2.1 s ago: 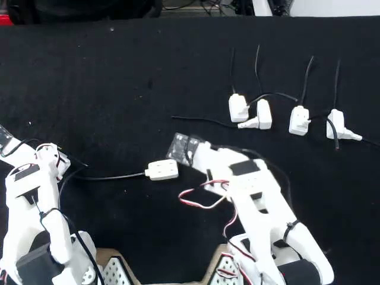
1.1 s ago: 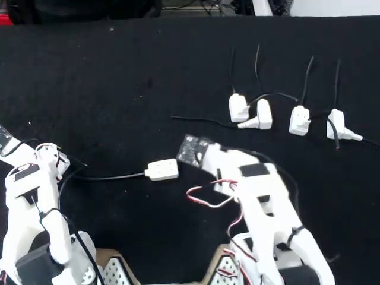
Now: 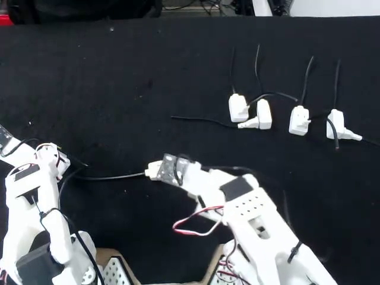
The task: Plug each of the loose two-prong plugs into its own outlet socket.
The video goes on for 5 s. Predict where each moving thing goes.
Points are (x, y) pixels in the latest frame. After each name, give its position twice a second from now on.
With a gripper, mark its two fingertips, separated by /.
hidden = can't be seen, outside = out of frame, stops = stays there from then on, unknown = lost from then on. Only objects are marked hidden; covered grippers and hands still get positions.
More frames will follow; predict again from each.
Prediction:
left gripper: (56, 168)/(50, 170) (83, 156)/(69, 164) (103, 147)/(83, 156) (117, 146)/(93, 152) (129, 149)/(106, 151) (138, 151)/(115, 151) (142, 151)/(119, 150) (141, 151)/(118, 149) stops
right gripper: (200, 191)/(205, 182) (184, 180)/(190, 172) (171, 181)/(178, 174) (165, 182)/(172, 175) (164, 180)/(171, 173) (164, 180)/(171, 173) (163, 179)/(170, 171) (162, 176)/(169, 168) (160, 173)/(167, 165) (159, 170)/(166, 163) (159, 170)/(166, 162)

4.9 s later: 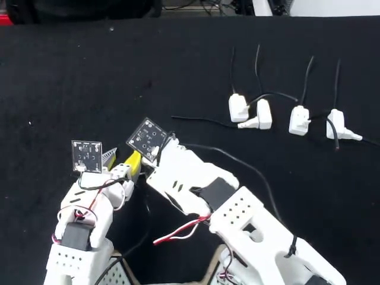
left gripper: (140, 150)/(117, 148) (137, 149)/(115, 148) (134, 148)/(111, 149) (132, 148)/(110, 149) (132, 148)/(110, 149) (132, 148)/(110, 149) (132, 148)/(110, 149) (132, 148)/(110, 149) (132, 148)/(110, 149) (132, 148)/(110, 149) (129, 146)/(106, 148)
right gripper: (159, 170)/(166, 163) (165, 168)/(173, 161) (177, 164)/(185, 157) (181, 159)/(189, 154) (180, 158)/(189, 153) (180, 156)/(189, 153) (179, 155)/(188, 152) (184, 156)/(194, 153) (181, 158)/(191, 155) (181, 154)/(191, 152) (174, 157)/(183, 154)

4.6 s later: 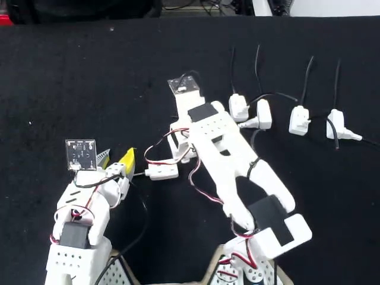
left gripper: (132, 148)/(110, 149) (128, 146)/(105, 148) (123, 144)/(100, 148) (111, 142)/(88, 148) (104, 141)/(81, 148) stops
right gripper: (181, 154)/(191, 151) (172, 158)/(182, 155) (163, 163)/(173, 159) (159, 164)/(169, 161) stops

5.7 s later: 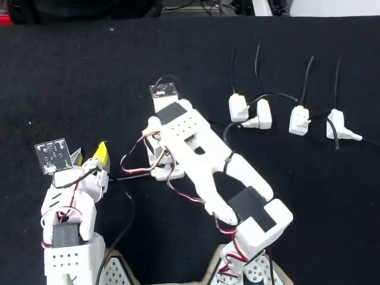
left gripper: (104, 141)/(81, 148) (104, 141)/(81, 148) (104, 141)/(81, 148) (104, 141)/(81, 148) (104, 141)/(81, 148) (104, 141)/(81, 148) (104, 141)/(81, 148) (104, 141)/(81, 148) (103, 141)/(80, 148) (88, 142)/(67, 151) (67, 144)/(48, 158)
right gripper: (164, 166)/(174, 163) (165, 166)/(175, 163) (166, 166)/(175, 163) (166, 167)/(176, 164) (166, 167)/(176, 164) (166, 167)/(175, 164) (165, 167)/(176, 163) (167, 162)/(178, 156) (177, 155)/(186, 143) (208, 155)/(211, 139) (183, 169)/(182, 152)

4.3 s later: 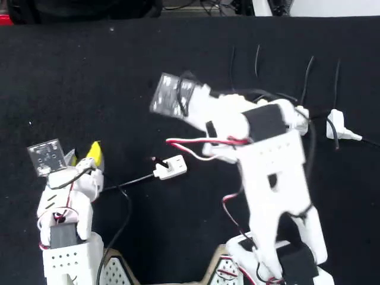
white outlet socket with black cord: (170, 168) hidden hidden hidden hidden hidden (218, 110) stops
white two-prong plug with black cord: (169, 166) hidden hidden hidden hidden hidden hidden hidden (220, 102) stops
left gripper: (97, 141)/(75, 148) (75, 143)/(56, 156) (54, 145)/(36, 163) (55, 144)/(37, 162) (56, 144)/(38, 162) (56, 144)/(38, 162) (56, 144)/(38, 162) (56, 144)/(38, 162) (56, 144)/(38, 162) (46, 154)/(38, 162) (63, 163)/(57, 168)
right gripper: (217, 150)/(223, 134) (193, 164)/(194, 147) (169, 178)/(164, 160) (189, 139)/(199, 130) (201, 120)/(216, 115) (206, 114)/(222, 110) (209, 110)/(226, 107) (208, 110)/(227, 106) (222, 119)/(245, 117) (234, 145)/(253, 144) (236, 164)/(249, 164)

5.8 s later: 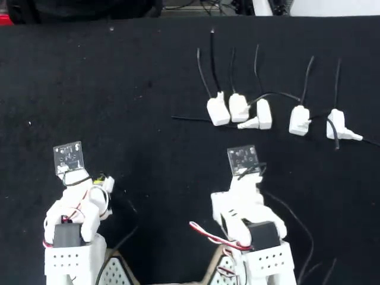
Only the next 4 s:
left gripper: (100, 178)/(94, 180) (98, 184)/(93, 185) (103, 187)/(98, 189) (107, 188)/(102, 189) stops
right gripper: (235, 192)/(241, 191) (241, 192)/(247, 191) (245, 192)/(251, 192) stops

